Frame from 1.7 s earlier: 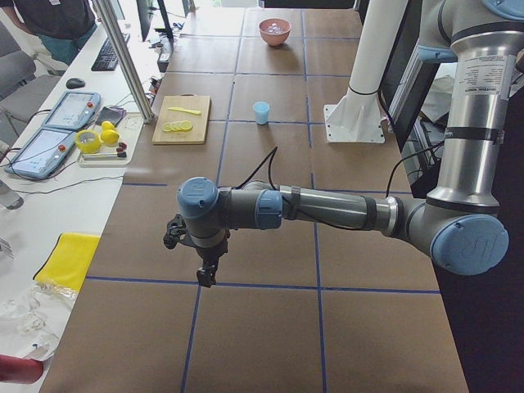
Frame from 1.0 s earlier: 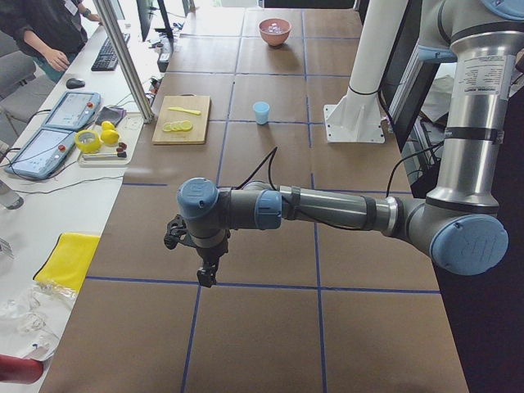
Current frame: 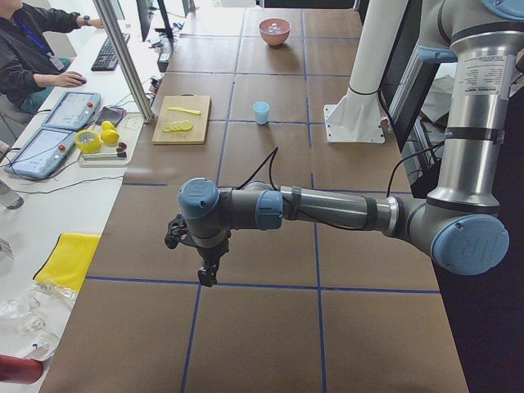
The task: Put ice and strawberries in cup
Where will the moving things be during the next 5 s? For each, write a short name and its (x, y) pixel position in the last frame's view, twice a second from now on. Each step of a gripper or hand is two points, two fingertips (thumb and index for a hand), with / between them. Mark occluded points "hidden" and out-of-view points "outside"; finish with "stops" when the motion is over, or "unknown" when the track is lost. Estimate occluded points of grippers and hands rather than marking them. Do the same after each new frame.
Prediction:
left gripper: (203, 286)/(211, 287) (203, 285)/(211, 285) (203, 283)/(211, 284) (203, 281)/(211, 282) (203, 276)/(211, 277) (203, 271)/(211, 272) stops
right gripper: outside outside outside (263, 24)/(265, 23) (264, 26)/(265, 25) (264, 28)/(266, 27) (267, 30)/(269, 28) (270, 31)/(272, 30) stops
hand on the right: (100, 27)/(106, 25) (100, 28)/(106, 26) (99, 28)/(106, 26) (99, 28)/(106, 26) (99, 28)/(105, 25) (98, 27)/(105, 25) (99, 31)/(106, 30) (101, 36)/(106, 36) stops

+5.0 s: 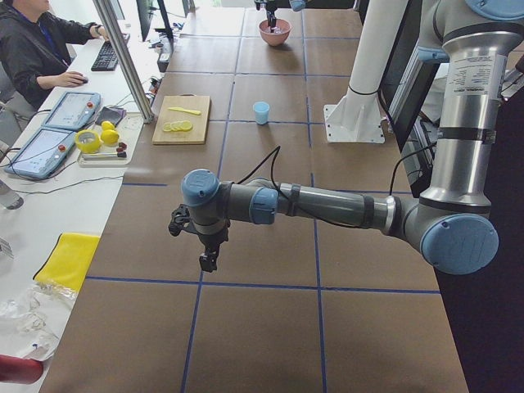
clear ice cube: (272, 32) (272, 32) (272, 32) (268, 29) (261, 23) (254, 33) (256, 60) (260, 86) (263, 103) hidden hidden
right gripper: (272, 33)/(273, 31) (272, 32)/(273, 31) (271, 32)/(273, 31) (268, 29)/(269, 28) (261, 23)/(262, 22) (253, 33)/(254, 33) (256, 61)/(257, 60) (259, 87)/(260, 86) (262, 104)/(263, 103) stops
hand on the left: (81, 76)/(88, 79) (86, 66)/(94, 70) (91, 56)/(99, 60) (89, 54)/(98, 57) (81, 59)/(89, 62) (80, 75)/(87, 79) stops
hand on the right: (102, 37)/(107, 38) (102, 36)/(107, 37) (102, 36)/(107, 37) (101, 34)/(107, 34) (100, 32)/(106, 31) (87, 28)/(92, 25) (77, 48)/(82, 46) (70, 59)/(75, 59) stops

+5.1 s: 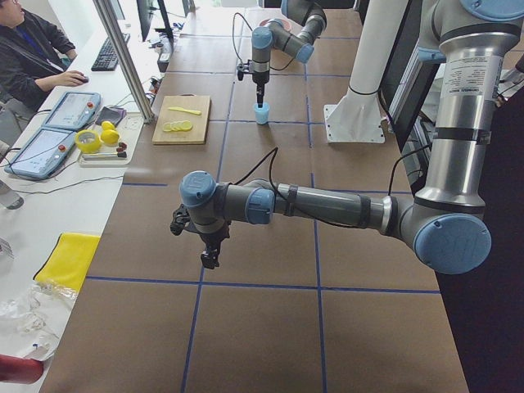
left gripper: (206, 268)/(214, 269) (204, 266)/(212, 267) (203, 265)/(211, 266) (203, 263)/(211, 263) (202, 260)/(210, 261) (202, 256)/(210, 257) stops
right gripper: (260, 107)/(261, 106) (258, 88)/(259, 86) (257, 69)/(258, 67) (264, 50)/(265, 48) (271, 33)/(272, 32) (274, 25)/(274, 24) (275, 26)/(276, 25) (276, 27)/(278, 26) stops

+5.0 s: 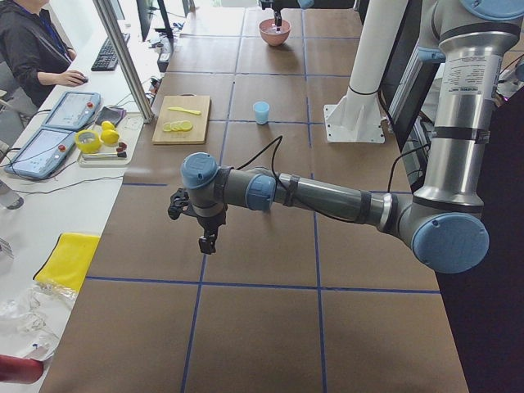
clear ice cube: (280, 33) (280, 33) (280, 33) (280, 33) (280, 33) (279, 33) (277, 30) (274, 26) (268, 39) (266, 62) (264, 85)
right gripper: (278, 31)/(279, 29) (279, 32)/(280, 30) (279, 33)/(281, 31) (280, 33)/(281, 32) (280, 34)/(281, 32) (279, 33)/(280, 32) (276, 30)/(278, 29) (274, 26)/(275, 25) (268, 39)/(269, 38) (266, 62)/(267, 62) (263, 86)/(265, 85)

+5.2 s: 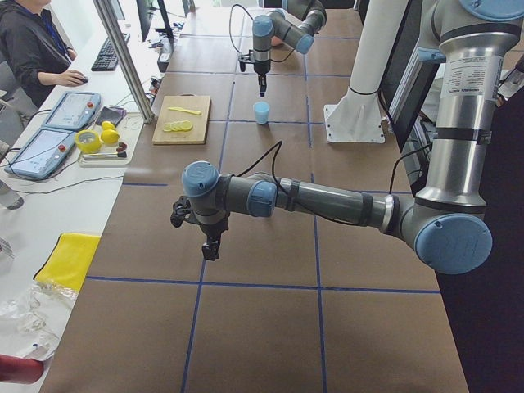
right gripper: (262, 97)/(264, 96) (263, 101)/(264, 100) (264, 106)/(265, 104) (263, 106)/(264, 105) (261, 104)/(263, 101) (263, 87)/(264, 85) (266, 62)/(268, 60) (268, 43)/(270, 42) (269, 28)/(270, 26) (270, 16)/(271, 15) (271, 21)/(273, 19)

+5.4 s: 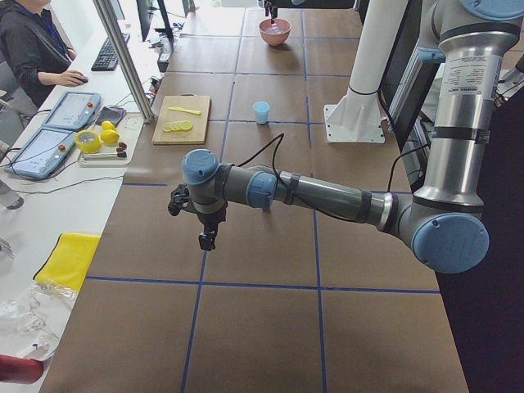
clear ice cube: (276, 29) (276, 29) (276, 29) (276, 29) (276, 29) (275, 29) (275, 28) (270, 25) (263, 26) (262, 47) (261, 67)
right gripper: (273, 24)/(274, 22) (274, 25)/(275, 24) (275, 27)/(276, 25) (275, 28)/(277, 27) (276, 29)/(277, 28) (275, 29)/(277, 27) (275, 28)/(276, 27) (270, 25)/(271, 24) (262, 26)/(263, 26) (261, 47)/(262, 46) (260, 68)/(262, 67)

